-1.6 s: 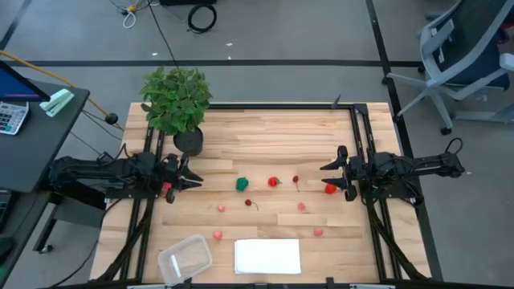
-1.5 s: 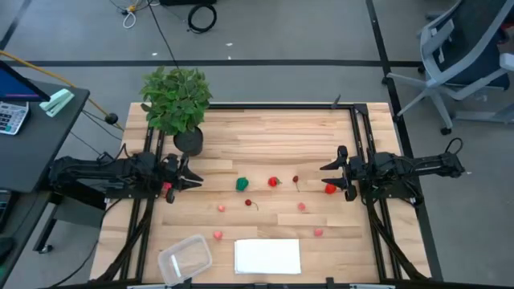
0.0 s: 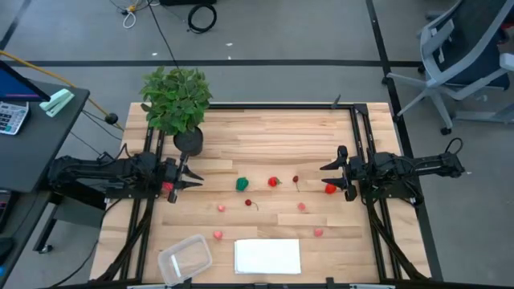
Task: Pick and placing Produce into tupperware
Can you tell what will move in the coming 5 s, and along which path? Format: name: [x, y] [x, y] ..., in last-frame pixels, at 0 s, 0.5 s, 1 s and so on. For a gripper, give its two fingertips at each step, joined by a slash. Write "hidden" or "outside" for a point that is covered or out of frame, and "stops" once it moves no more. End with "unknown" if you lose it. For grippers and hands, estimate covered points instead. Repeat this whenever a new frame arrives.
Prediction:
robot's left gripper: [203, 180]/[202, 185] [199, 170]/[199, 174] [201, 159]/[201, 166] [202, 156]/[201, 168] [202, 161]/[199, 169] [191, 145]/[192, 153] [180, 175]/[188, 179] [173, 188]/[183, 191] [160, 188]/[162, 189] [156, 186]/[156, 186] [160, 189]/[160, 189]
robot's right gripper: [321, 180]/[320, 169] [321, 180]/[320, 169] [321, 180]/[320, 169] [321, 180]/[320, 169] [323, 176]/[321, 165] [327, 171]/[325, 160] stops

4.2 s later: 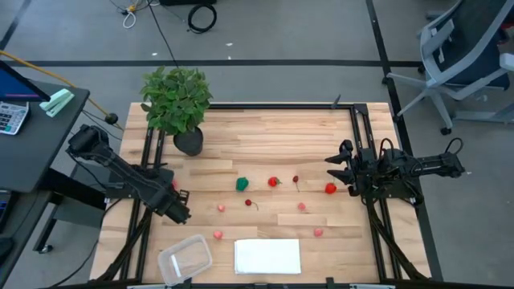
robot's left gripper: [163, 192]/[164, 192] [157, 189]/[157, 189] [161, 187]/[161, 187] [161, 185]/[161, 185] [162, 187]/[162, 187] [160, 186]/[160, 186] [161, 185]/[161, 185] [182, 185]/[183, 185] [183, 179]/[185, 180] [186, 184]/[191, 188] [188, 183]/[193, 191]

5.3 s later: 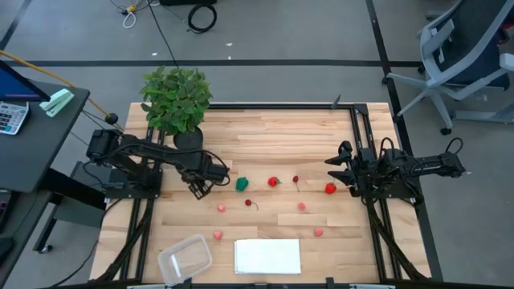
large pink-red oval toy fruit: hidden hidden hidden hidden hidden [215, 164] [219, 165] hidden hidden hidden [218, 181]
robot's left gripper: [186, 174]/[192, 183] [175, 165]/[181, 174] [183, 161]/[189, 170] [180, 164]/[187, 172] [189, 163]/[195, 171] [205, 166]/[210, 175] [213, 164]/[219, 173] [223, 158]/[227, 169] [222, 162]/[228, 172] [223, 167]/[229, 176] [224, 173]/[229, 183]

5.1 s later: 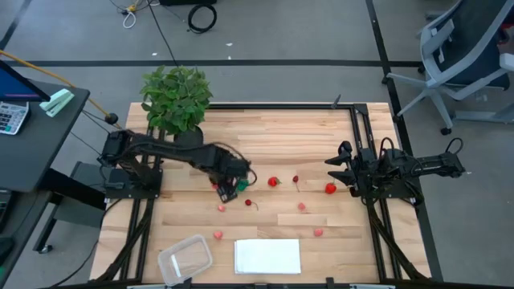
large pink-red oval toy fruit: [218, 181] hidden hidden [188, 257] [182, 258] [182, 258] [184, 254] [191, 237] [194, 220] [196, 214] [196, 214]
clear plastic tupperware: [185, 259] [185, 259] [185, 259] [185, 262] [184, 264] [185, 264] [187, 260] [193, 241] [197, 219] [198, 213] [198, 213]
robot's left gripper: [221, 181]/[226, 191] [196, 226]/[203, 236] [194, 238]/[202, 249] [198, 240]/[206, 252] [196, 246]/[202, 255] [198, 254]/[198, 254] [205, 246]/[205, 246] [197, 217]/[197, 217] [197, 193]/[197, 193] [195, 188]/[195, 189] [209, 157]/[211, 159]
robot's right gripper: [328, 173]/[325, 162] [327, 174]/[323, 164] [327, 174]/[323, 164] [327, 173]/[323, 164] [327, 174]/[323, 164] [327, 173]/[323, 164] [327, 173]/[324, 163] [327, 173]/[324, 163] [327, 173]/[324, 163] [329, 172]/[326, 161] [317, 175]/[315, 163]

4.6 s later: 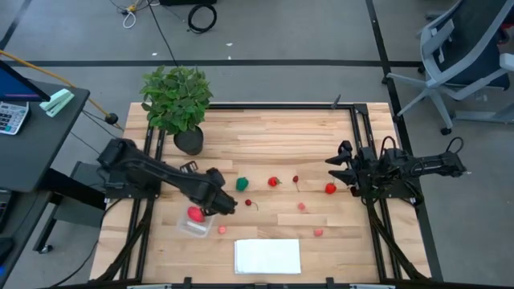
robot's left gripper: [199, 185]/[200, 186] [208, 151]/[210, 154] [204, 129]/[212, 138] [214, 126]/[222, 135] stops
robot's right gripper: [329, 172]/[325, 161] [309, 180]/[307, 169] [308, 180]/[312, 171] [329, 176]/[336, 171] [329, 178]/[337, 174] [329, 178]/[337, 174] [328, 179]/[335, 175] [330, 175]/[332, 174] [329, 172]/[330, 171] [333, 175]/[339, 172] [332, 180]/[339, 178]

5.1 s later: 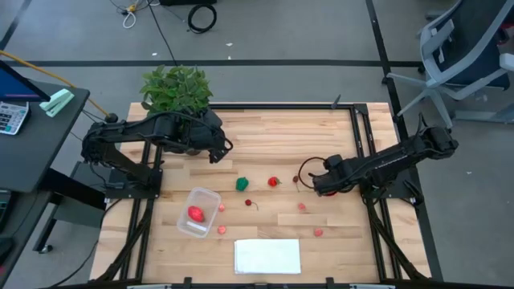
red toy strawberry: [331, 190] [331, 190] hidden hidden hidden hidden hidden [248, 187] [216, 198] [207, 209] [209, 209]
robot's left gripper: [212, 126]/[219, 134] [212, 126]/[219, 134] [212, 126]/[219, 134] [212, 126]/[219, 134] [212, 126]/[219, 134] [212, 126]/[219, 134] [212, 126]/[219, 134] [210, 119]/[217, 127] [205, 105]/[213, 112] [205, 105]/[213, 111] [216, 121]/[222, 127]
robot's right gripper: [331, 179]/[338, 177] [332, 181]/[339, 179] [330, 180]/[337, 179] [329, 182]/[336, 181] [329, 184]/[334, 183] [325, 183]/[326, 183] [277, 182]/[277, 182] [242, 182]/[242, 182] [204, 201]/[204, 201] [197, 203]/[197, 201] [205, 206]/[205, 199]

